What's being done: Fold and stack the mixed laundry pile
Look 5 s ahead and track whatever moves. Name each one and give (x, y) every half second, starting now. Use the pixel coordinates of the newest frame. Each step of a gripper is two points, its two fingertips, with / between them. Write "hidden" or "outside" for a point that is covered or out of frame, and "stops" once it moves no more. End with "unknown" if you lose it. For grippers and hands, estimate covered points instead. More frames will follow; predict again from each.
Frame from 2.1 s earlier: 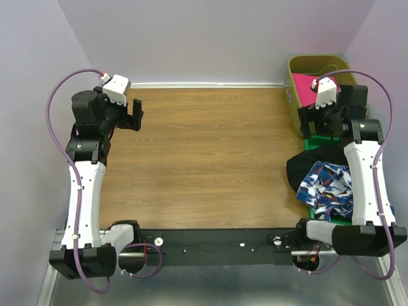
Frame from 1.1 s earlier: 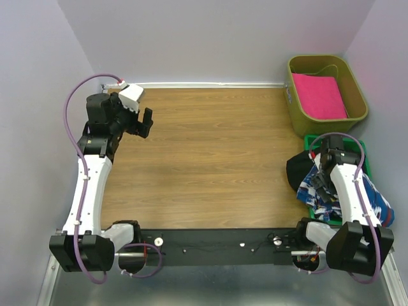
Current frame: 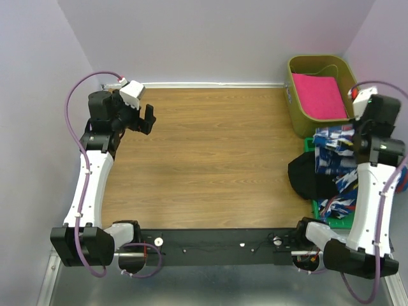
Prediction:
blue patterned trousers: (347, 171) (333, 106) (247, 114) (181, 142) (182, 140) (188, 132) (190, 135) (186, 138) (185, 139) (184, 140) (188, 133)
robot's left gripper: (135, 108)/(155, 117) (130, 92)/(152, 99) (107, 94)/(129, 95) (115, 111)/(135, 120) (132, 152)/(147, 164) (120, 138)/(120, 138) (123, 147)/(123, 147) (113, 148)/(123, 157) (116, 163)/(127, 170) (117, 167)/(120, 168) (102, 138)/(102, 138)
robot's right gripper: (378, 138)/(378, 138) (374, 49)/(374, 49) (252, 24)/(252, 24) (212, 136)/(226, 123) (224, 163)/(235, 153) (266, 139)/(266, 139) (259, 121)/(273, 115) (209, 120)/(221, 112) (169, 139)/(179, 128) (175, 137)/(175, 137) (235, 82)/(235, 82)

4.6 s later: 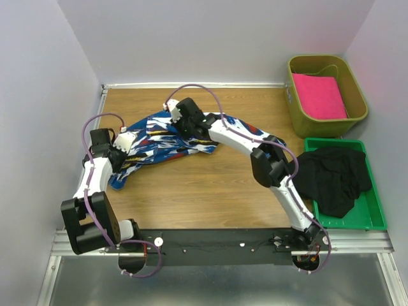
blue patterned trousers: (184, 140) (190, 131) (192, 128) (188, 132) (185, 137) (184, 139) (184, 138) (184, 138) (187, 139) (188, 142) (187, 143)
robot's left gripper: (116, 165)/(116, 165) (101, 133)/(101, 133) (107, 144)/(107, 144) (105, 150)/(105, 150) (97, 124)/(108, 130) (89, 146)/(101, 151) (101, 169)/(111, 174) (92, 152)/(92, 152) (69, 135)/(69, 135) (79, 149)/(79, 149) (81, 144)/(81, 144)
robot's right gripper: (180, 134)/(180, 134) (246, 76)/(246, 76) (271, 69)/(271, 69) (260, 95)/(261, 95) (251, 131)/(266, 126) (239, 171)/(252, 162) (245, 164)/(245, 164) (265, 118)/(265, 118) (301, 105)/(301, 105) (280, 149)/(284, 147) (266, 159)/(277, 152)

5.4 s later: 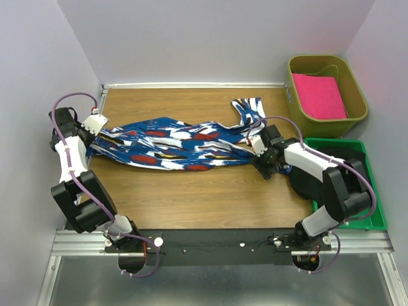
blue patterned trousers: (186, 143) (185, 143) (182, 140) (182, 139) (180, 139) (181, 144) (181, 147) (178, 148) (175, 146) (173, 130) (172, 132)
robot's left gripper: (81, 145)/(81, 145) (80, 144)/(80, 144) (77, 140)/(77, 140) (76, 140)/(76, 140) (71, 138)/(71, 138) (65, 138)/(65, 138) (66, 139)/(66, 139) (68, 140)/(68, 140) (70, 141)/(70, 141) (66, 121)/(66, 121) (67, 119)/(67, 119)
robot's right gripper: (265, 177)/(275, 167) (275, 154)/(275, 154) (271, 122)/(271, 122) (265, 127)/(265, 127) (282, 114)/(282, 114) (272, 160)/(272, 160) (255, 140)/(263, 134) (256, 161)/(263, 152) (253, 161)/(253, 161) (276, 108)/(276, 108) (290, 96)/(290, 96)

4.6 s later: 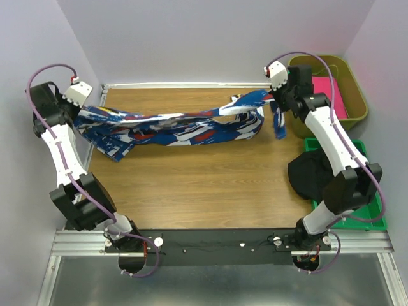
blue patterned trousers: (172, 126) (172, 133) (172, 139) (170, 138) (167, 129) (167, 131) (167, 134) (169, 136) (169, 136) (172, 135) (172, 135)
robot's left gripper: (66, 114)/(66, 114) (64, 116)/(64, 116) (64, 104)/(64, 104) (94, 111)/(94, 111) (90, 102)/(100, 105) (106, 119)/(115, 124) (113, 139)/(120, 144) (140, 133)/(145, 141) (160, 137)/(162, 145) (151, 151)/(151, 151) (137, 137)/(137, 137)
robot's right gripper: (279, 101)/(279, 101) (299, 93)/(299, 93) (325, 98)/(325, 98) (268, 89)/(268, 89) (250, 111)/(264, 100) (230, 128)/(238, 119) (233, 164)/(236, 159) (241, 161)/(249, 150) (243, 157)/(249, 146) (258, 155)/(258, 155) (269, 161)/(269, 161)

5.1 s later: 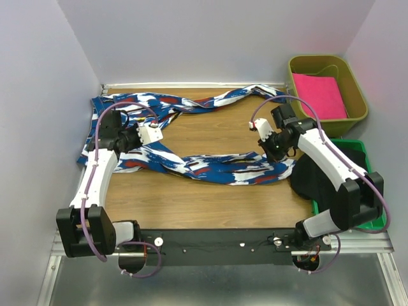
blue patterned trousers: (172, 135) (173, 131) (175, 130) (178, 131) (178, 131) (179, 131) (180, 135) (177, 141) (175, 153) (173, 158) (173, 158)
robot's left gripper: (137, 138)/(137, 138) (142, 125)/(147, 135) (150, 134)/(150, 134) (135, 128)/(139, 132) (135, 147)/(138, 151) (157, 156)/(159, 159) (137, 155)/(140, 159) (120, 167)/(123, 170) (106, 155)/(110, 161) (144, 106)/(151, 114) (180, 105)/(185, 115)
robot's right gripper: (269, 161)/(269, 161) (274, 122)/(274, 122) (276, 126)/(276, 126) (264, 139)/(272, 134) (265, 152)/(271, 148) (277, 161)/(281, 158) (268, 148)/(273, 145) (258, 168)/(261, 164) (248, 168)/(253, 161) (244, 123)/(255, 113) (247, 112)/(252, 106)

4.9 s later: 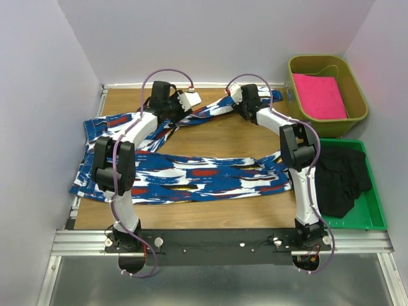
robot's left gripper: (177, 105)/(183, 115) (194, 113)/(196, 122) (198, 115)/(198, 115) (179, 108)/(179, 108) (173, 117)/(173, 117) (172, 115)/(172, 115) (162, 124)/(162, 124) (182, 103)/(182, 103) (184, 109)/(184, 109) (182, 116)/(182, 116) (181, 107)/(181, 107)
robot's right gripper: (246, 112)/(253, 105) (250, 105)/(250, 105) (253, 107)/(253, 107) (251, 117)/(259, 107) (248, 130)/(254, 120) (253, 121)/(253, 121) (272, 118)/(272, 118) (258, 125)/(263, 119) (237, 167)/(244, 156) (246, 162)/(246, 161) (269, 113)/(269, 113)

